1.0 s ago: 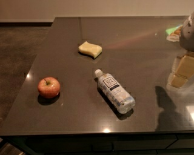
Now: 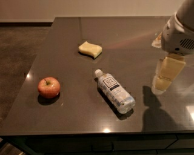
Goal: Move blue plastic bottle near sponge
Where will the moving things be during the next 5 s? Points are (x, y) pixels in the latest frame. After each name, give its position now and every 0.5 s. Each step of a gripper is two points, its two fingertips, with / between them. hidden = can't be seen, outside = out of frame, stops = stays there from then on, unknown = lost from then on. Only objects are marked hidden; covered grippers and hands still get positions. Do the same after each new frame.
blue-labeled plastic bottle: (116, 92) (116, 92) (116, 92) (116, 92) (116, 92) (116, 92) (114, 91) (112, 84) (108, 71) (102, 59) (101, 55)
robot gripper: (157, 92)/(153, 45) (139, 102)/(138, 54) (122, 111)/(125, 64) (113, 112)/(121, 74) (109, 111)/(120, 79) (109, 109)/(121, 84) (112, 104)/(121, 86) (114, 95)/(120, 83) (112, 80)/(117, 69) (108, 68)/(113, 58) (109, 63)/(113, 54)

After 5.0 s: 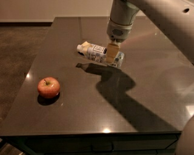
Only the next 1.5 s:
blue-labeled plastic bottle: (101, 55) (101, 58) stops

